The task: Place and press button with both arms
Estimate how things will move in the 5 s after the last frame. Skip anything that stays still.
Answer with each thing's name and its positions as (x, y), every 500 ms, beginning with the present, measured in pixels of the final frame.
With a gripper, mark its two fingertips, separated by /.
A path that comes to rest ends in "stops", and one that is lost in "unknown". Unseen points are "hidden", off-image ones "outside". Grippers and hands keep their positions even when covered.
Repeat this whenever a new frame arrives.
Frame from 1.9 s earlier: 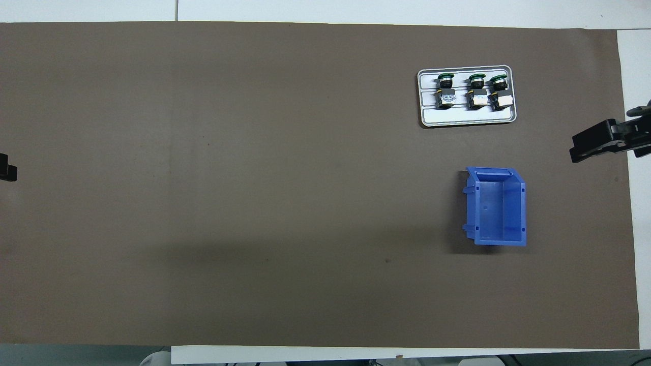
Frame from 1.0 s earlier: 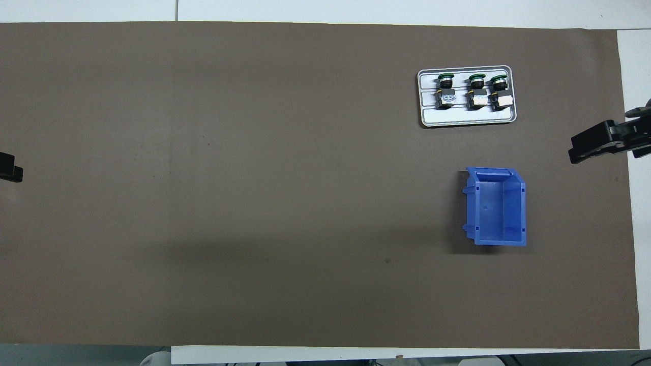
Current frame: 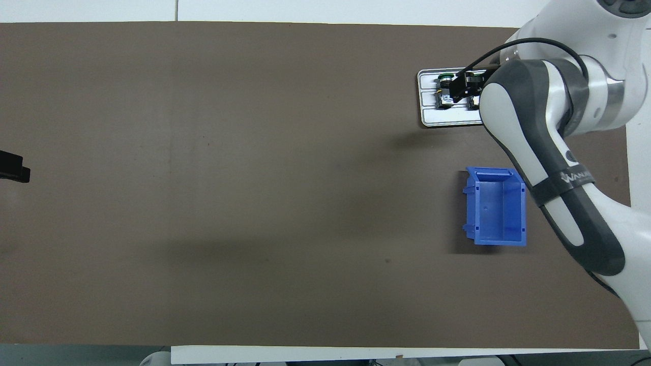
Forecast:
green push button: (446, 91) (446, 91) (446, 91) (446, 91) hidden hidden hidden hidden hidden hidden (298, 186)
robot's right gripper: (494, 95)/(453, 98) (472, 95)/(438, 97) (464, 94)/(433, 97) (458, 97)/(435, 101) (452, 101)/(438, 103) (408, 126)/(391, 124) (345, 168)/(331, 160) (304, 184)/(299, 169) (297, 190)/(294, 175) (291, 198)/(286, 170) (363, 152)/(349, 113)

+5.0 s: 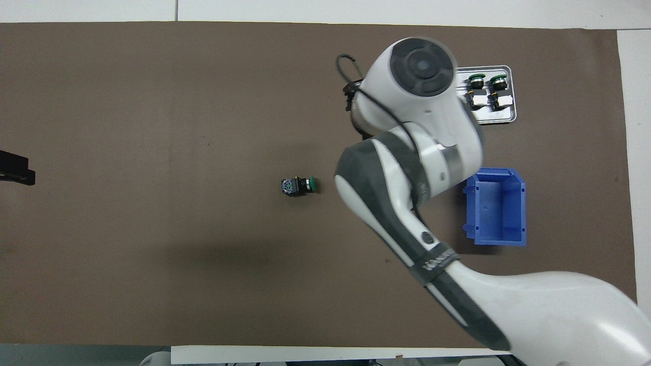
robot's left gripper: (26, 178)/outside (52, 174)/outside (136, 167)/(92, 201) (201, 161)/(174, 201) (250, 157)/(238, 198) (284, 160)/(281, 198) (304, 166)/(303, 201) (303, 165)/(304, 200) (302, 167)/(303, 201) (303, 175)/(303, 193) (304, 176)/(304, 188)
robot's right gripper: (377, 148)/(361, 108) (514, 147)/(474, 114) (635, 159)/(577, 146) (632, 160)/(572, 157) (626, 164)/(566, 162) stops

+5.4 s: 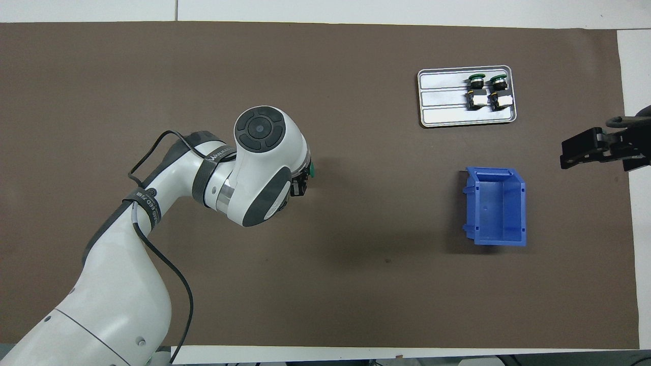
green push button: (298, 172) (283, 157) (289, 150) (295, 140) (296, 147) (296, 154) (287, 167) (284, 170) (286, 176) stops
robot's left gripper: (301, 163)/(301, 175) (285, 150)/(285, 163) (290, 141)/(290, 155) (295, 132)/(295, 146) (292, 136)/(293, 150) (297, 145)/(297, 159) (288, 159)/(288, 173) (282, 160)/(283, 173) (287, 168)/(288, 181) (289, 168)/(291, 181) (292, 168)/(294, 181)

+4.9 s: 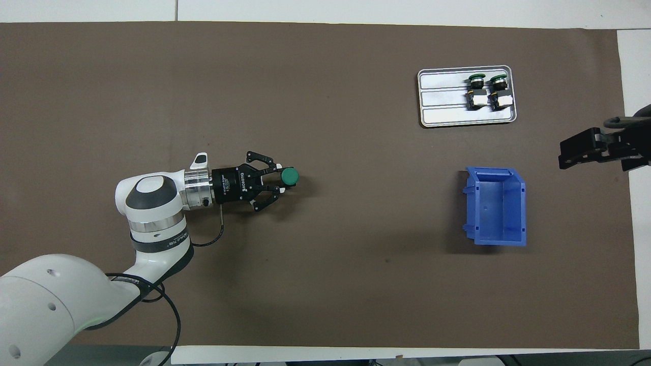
robot's left gripper: (290, 168)/(292, 181) (296, 171)/(298, 184) (296, 174)/(298, 187) (292, 168)/(295, 189) (288, 159)/(294, 195) (286, 154)/(292, 192) (264, 150)/(265, 192) (244, 146)/(239, 189) (225, 141)/(212, 182) (214, 141)/(195, 179) (209, 149)/(179, 178)

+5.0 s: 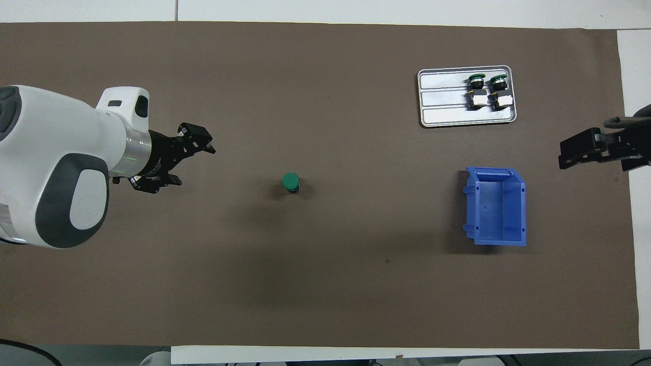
robot's left gripper: (209, 148)/(179, 178) (235, 158)/(207, 173) (270, 173)/(267, 174) (278, 175)/(278, 175) (287, 174)/(286, 174) (289, 177)/(288, 177) (289, 179)/(289, 179) (279, 164)/(276, 165) (246, 144)/(215, 155) (165, 140)/(120, 149) (92, 154)/(42, 161)

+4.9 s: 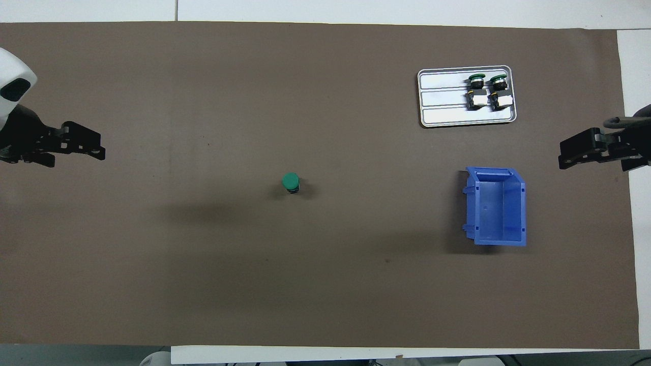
green push button: (291, 183) (291, 183) (291, 183) hidden hidden hidden hidden hidden (487, 186) (492, 192) (490, 196)
robot's left gripper: (100, 153)/(52, 160) (66, 160)/(13, 167) (48, 160)/outside (43, 162)/outside (36, 168)/outside (32, 169)/outside stops
robot's right gripper: (623, 164)/(564, 162) (590, 158)/(533, 160) (426, 156)/(374, 158) (308, 166)/(265, 164) (308, 174)/(269, 175) (306, 184)/(271, 186) (301, 185)/(288, 186) (393, 154)/(378, 157) (495, 185)/(480, 187) (512, 196)/(498, 196) (508, 200)/(494, 201)

